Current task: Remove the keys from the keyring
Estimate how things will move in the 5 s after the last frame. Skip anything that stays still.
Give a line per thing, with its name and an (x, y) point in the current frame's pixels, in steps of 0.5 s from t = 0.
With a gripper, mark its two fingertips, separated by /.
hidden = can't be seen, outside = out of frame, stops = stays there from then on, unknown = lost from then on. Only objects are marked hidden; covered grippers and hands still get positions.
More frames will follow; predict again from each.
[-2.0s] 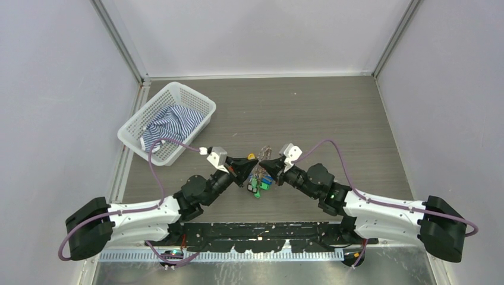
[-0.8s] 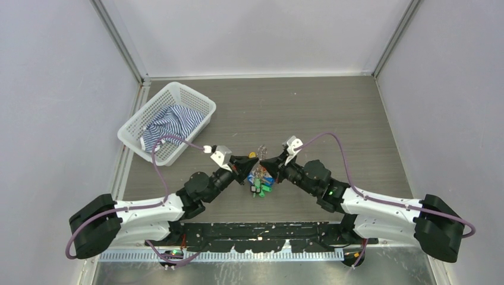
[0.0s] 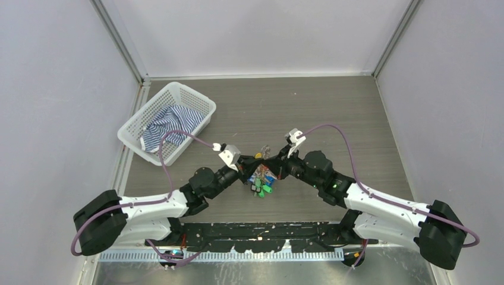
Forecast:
robot's right gripper: (264, 160)/(264, 160) (267, 157)/(267, 157) (265, 157)/(265, 157) (272, 154)/(275, 151) (270, 158)/(275, 154) (268, 167)/(272, 162) (264, 175)/(267, 170) (263, 177)/(265, 171) stops

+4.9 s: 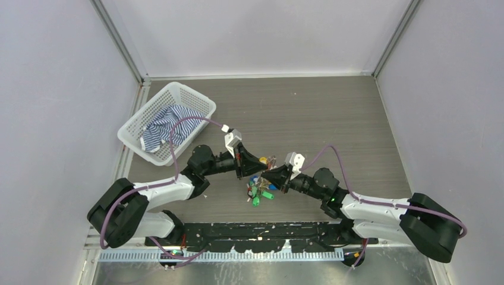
large metal keyring with colourful tagged keys: (262, 181) (263, 180) (263, 180) (263, 180) (263, 179) (264, 177) (266, 175) stops
robot's right gripper: (261, 174)/(262, 173) (262, 172)/(262, 172) (262, 171)/(263, 171) (263, 170)/(263, 170) (264, 167)/(264, 167) (264, 165)/(264, 165) (266, 162)/(266, 162) stops

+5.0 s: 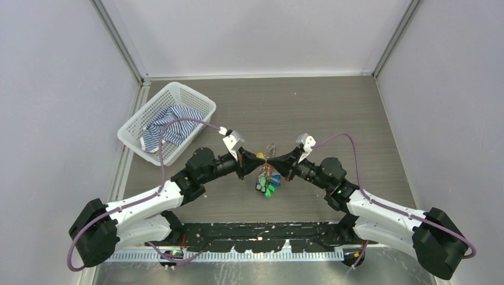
robot's right gripper: (269, 159)/(269, 159) (267, 159)/(272, 154) (271, 163)/(275, 158) (261, 176)/(265, 168) (262, 168)/(267, 161) (261, 166)/(264, 161) stops

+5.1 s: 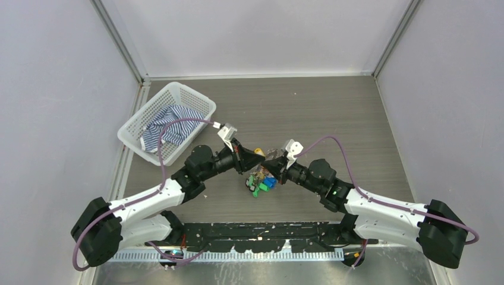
large metal keyring with colourful tagged keys: (264, 172) (264, 171) (264, 171) (261, 172) (258, 172) (257, 172) (256, 171) (254, 170) stops
key with yellow tag: (260, 153) (261, 159) (263, 167) (259, 168) (257, 170) (256, 170) (255, 168) (255, 168) (254, 167) (252, 166) (250, 164)
robot's left gripper: (264, 156)/(264, 156) (261, 154)/(262, 155) (258, 155)/(260, 156) (258, 151)/(260, 151) (246, 159)/(249, 159) (243, 156)/(245, 156) (245, 157)/(247, 157) (244, 153)/(246, 153) stops
robot's right gripper: (262, 163)/(262, 163) (264, 160)/(264, 160) (265, 159)/(265, 159) (259, 161)/(259, 161) (261, 159)/(261, 159) (258, 160)/(258, 160) (257, 158)/(257, 158) (257, 156)/(257, 156) stops

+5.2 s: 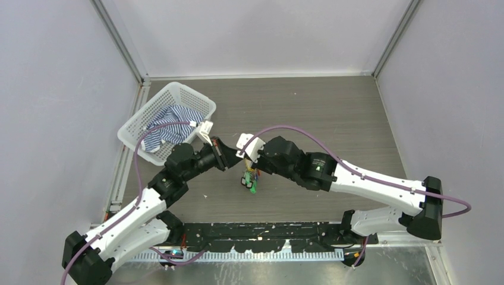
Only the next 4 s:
large metal keyring with colourful tagged keys: (251, 172) (254, 172) (254, 172) (258, 169) (278, 159) (289, 168) (265, 168) stops
key with yellow tag: (249, 164) (251, 160) (249, 159) (241, 159) (241, 166) (245, 168) (232, 168) stops
robot's left gripper: (246, 153)/(246, 153) (247, 153)/(247, 153) (245, 151)/(245, 151) (240, 150)/(240, 150) (240, 161)/(240, 161) (245, 163)/(246, 162) (232, 157)/(239, 156) (218, 137)/(241, 136) (210, 132)/(234, 131)
robot's right gripper: (256, 154)/(256, 154) (257, 155)/(257, 155) (258, 158)/(258, 158) (264, 153)/(264, 153) (286, 142)/(286, 142) (293, 146)/(293, 146) (285, 136)/(285, 136) (271, 124)/(293, 123) (281, 112)/(305, 117)

